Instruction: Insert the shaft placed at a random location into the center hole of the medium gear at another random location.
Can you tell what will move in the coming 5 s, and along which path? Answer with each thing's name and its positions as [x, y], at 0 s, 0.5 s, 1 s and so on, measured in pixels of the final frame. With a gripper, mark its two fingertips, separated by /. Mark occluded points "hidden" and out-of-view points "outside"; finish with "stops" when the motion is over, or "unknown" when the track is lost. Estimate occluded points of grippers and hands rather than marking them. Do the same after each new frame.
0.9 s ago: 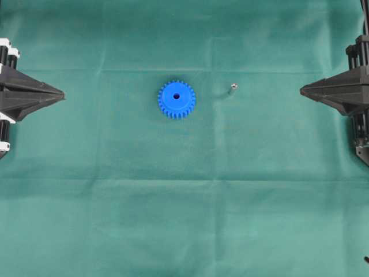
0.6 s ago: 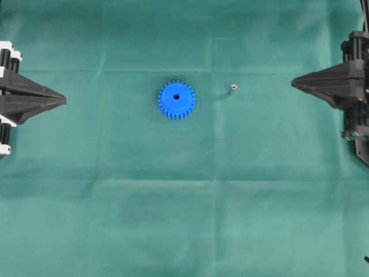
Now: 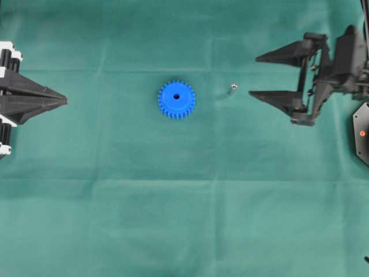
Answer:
small metal shaft: [233, 89] [233, 89] [233, 88] [233, 85] [232, 81] [233, 76] [226, 74] [197, 82] [181, 86] [179, 87] [176, 88]
robot's right gripper: [247, 92]/[253, 57] [231, 94]/[237, 66] [226, 97]/[232, 72] [229, 86]/[230, 82] [229, 79]/[230, 74] [231, 69]/[232, 64] [229, 71]/[230, 65] [196, 82]/[197, 77] [173, 85]/[173, 79] [172, 85]/[173, 79] [170, 87]/[171, 82]

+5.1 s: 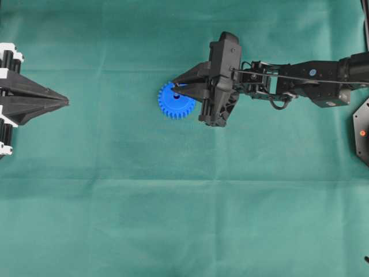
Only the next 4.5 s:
robot's right gripper: [170, 88]/[171, 83] [168, 88]/[169, 83] [169, 87]/[170, 82] [168, 87]/[169, 82] [170, 91]/[171, 86] [171, 95]/[172, 90] [171, 95]/[172, 90] [170, 101]/[173, 85] [169, 108]/[173, 78] [165, 99]/[171, 67]

